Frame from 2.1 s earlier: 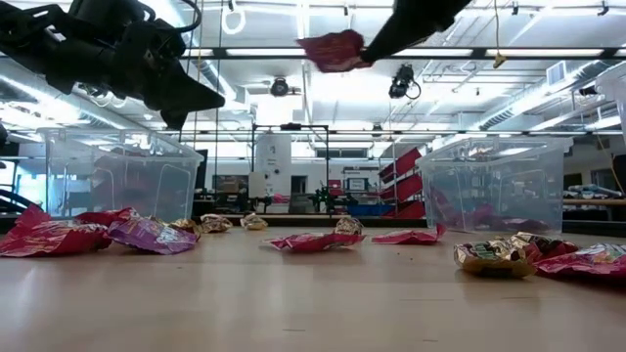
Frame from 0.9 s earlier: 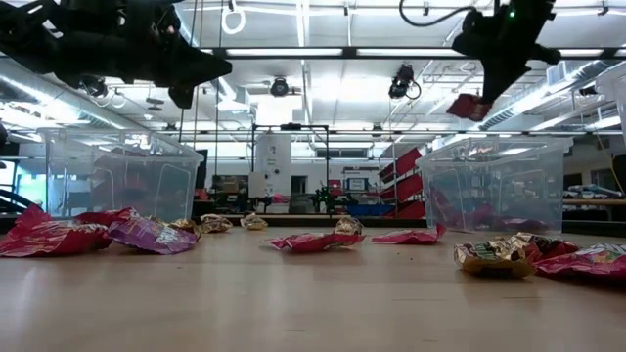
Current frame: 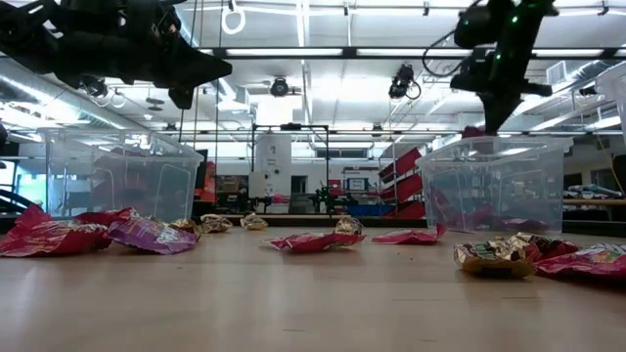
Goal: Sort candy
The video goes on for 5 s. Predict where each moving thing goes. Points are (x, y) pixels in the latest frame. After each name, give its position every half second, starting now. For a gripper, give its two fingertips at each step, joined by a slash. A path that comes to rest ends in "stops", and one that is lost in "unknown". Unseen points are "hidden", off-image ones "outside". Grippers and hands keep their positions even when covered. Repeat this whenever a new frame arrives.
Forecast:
dark pink candy packet: (479, 141) (477, 162) (476, 169) (483, 195) (488, 212) stops
robot's left gripper: (233, 70)/(232, 69) (233, 70)/(232, 69) (233, 70)/(232, 70) (232, 72)/(232, 71) (232, 71)/(232, 71) (231, 60)/(231, 59) (227, 56)/(226, 55) (211, 54)/(211, 54) (130, 84)/(129, 83) (115, 127)/(113, 126) (128, 186)/(126, 186)
robot's right gripper: (489, 133)/(489, 133) (487, 158)/(487, 158) (485, 162)/(485, 162) (484, 162)/(484, 162) (483, 162)/(486, 162) (473, 124)/(473, 124) (423, 63)/(423, 63) (384, 20)/(384, 20) (378, 10)/(378, 10) stops

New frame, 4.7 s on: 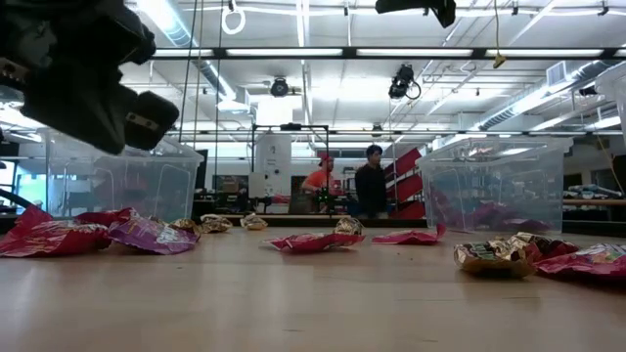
crumpled purple candy packet: (152, 236) (152, 236) (152, 236) (152, 236) (157, 237) (173, 224) (208, 189) (242, 154) (269, 122) (282, 99) (287, 86)
robot's left gripper: (120, 154)/(118, 153) (133, 195)/(131, 195) (161, 194)/(136, 193) (162, 215)/(138, 217) (162, 232)/(140, 237) (169, 238)/(159, 242) (185, 220)/(185, 220) (233, 160)/(233, 160) (264, 127)/(264, 127) (277, 102)/(277, 102) (283, 78)/(283, 78)
robot's right gripper: (378, 9)/(378, 9) (378, 8)/(378, 8) (378, 0)/(378, 0) outside outside outside outside (348, 14)/(348, 14) (318, 53)/(320, 55) (299, 61)/(309, 71) (296, 57)/(309, 72)

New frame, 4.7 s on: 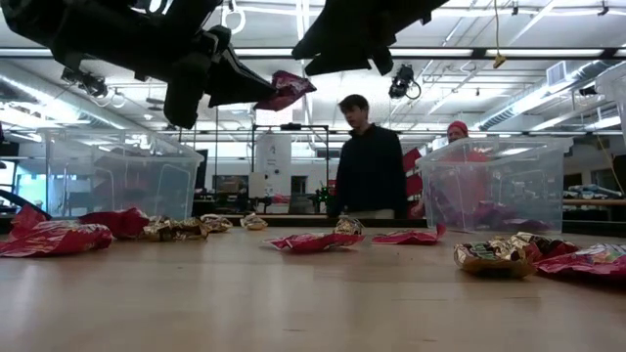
crumpled purple candy packet: (286, 91) (287, 82) (289, 74) (291, 69) (297, 71) (327, 68) (398, 78) (469, 97) (500, 112) (516, 138) (527, 155)
robot's left gripper: (279, 95)/(279, 95) (284, 73)/(284, 73) (284, 74)/(284, 74) (283, 74)/(284, 76) (278, 82)/(280, 90) (275, 92)/(277, 101) (273, 100)/(274, 109) (273, 100)/(274, 109) (273, 100)/(274, 109) (271, 105)/(272, 114) (271, 105)/(272, 114)
robot's right gripper: (296, 57)/(308, 70) (296, 59)/(309, 72) (300, 64)/(302, 67) (301, 65)/(302, 66) (306, 69)/(306, 69) (332, 63)/(332, 63) (413, 72)/(413, 72) (479, 93)/(479, 93) (507, 104)/(507, 104) (523, 134)/(523, 134) (528, 145)/(528, 145)

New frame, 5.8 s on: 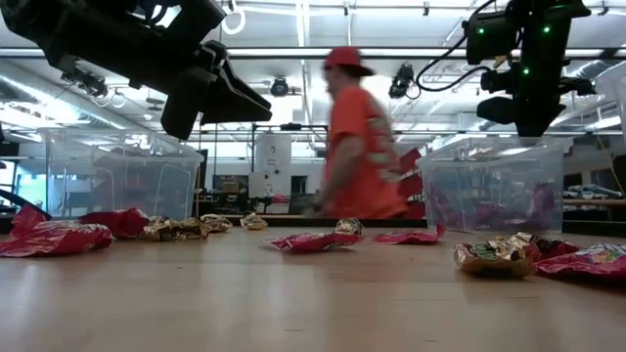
robot's left gripper: (270, 108)/(271, 117) (269, 104)/(269, 113) (241, 65)/(232, 71) (100, 25)/(40, 6) outside outside outside outside outside outside outside
robot's right gripper: (526, 145)/(530, 144) (489, 110)/(492, 109) (418, 43)/(421, 45) outside/(360, 2) (342, 2)/(345, 8) stops

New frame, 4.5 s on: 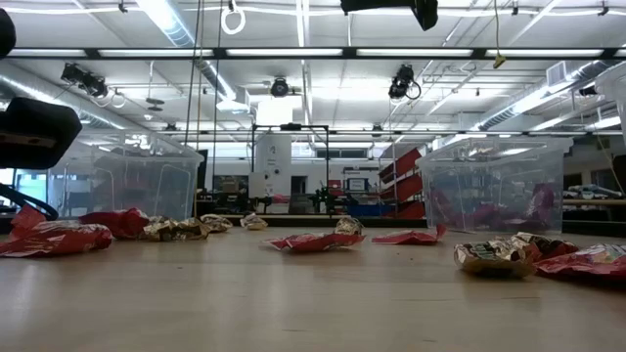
purple candy packet: hidden hidden (41, 257) (38, 257) (79, 255) (183, 250) (185, 250) (188, 250) (191, 249) (197, 249) (202, 249)
robot's left gripper: outside outside (106, 229)/(106, 229) (52, 189)/(52, 189) (39, 259)/(38, 259) (174, 230)/(174, 230) (135, 239)/(135, 239) (132, 222)/(132, 222) (144, 241)/(144, 241) (148, 257)/(148, 257) (151, 255)/(151, 255)
robot's right gripper: (342, 1)/(344, 6) (342, 1)/(344, 6) outside/(343, 4) outside/(344, 4) outside/(344, 4) (319, 11)/(322, 15) (270, 50)/(272, 53) (246, 111)/(249, 113) (229, 129)/(236, 134) (230, 148)/(246, 157) (226, 198)/(245, 201)

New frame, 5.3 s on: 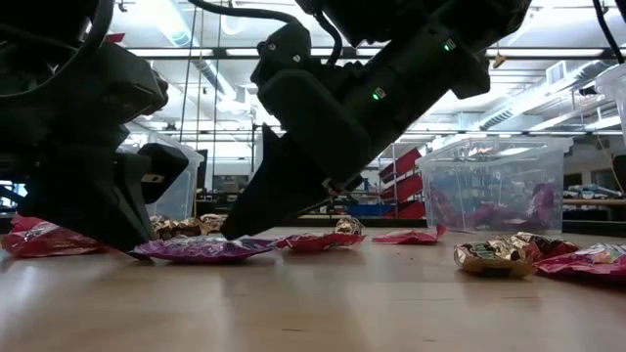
purple candy packet: (205, 249) (209, 248) (217, 245) (222, 242) (230, 239) (249, 167) (299, 67) (356, 60) (408, 66) (447, 90) (465, 101)
robot's left gripper: (153, 254)/(152, 254) (160, 251)/(160, 251) (174, 244)/(174, 244) (177, 241)/(177, 241) (173, 242)/(173, 242) (176, 227)/(176, 227) (225, 174)/(225, 174) (275, 100)/(275, 100) (274, 19)/(274, 19) outside (238, 1)/(238, 1)
robot's right gripper: (228, 230)/(249, 226) (232, 241)/(252, 232) (240, 248)/(252, 242) (241, 246)/(247, 243) (242, 245)/(245, 244) (251, 177)/(252, 179) (304, 72)/(305, 75) (359, 37)/(360, 39) (412, 69)/(414, 70) (454, 92)/(456, 92) (478, 103)/(480, 103)

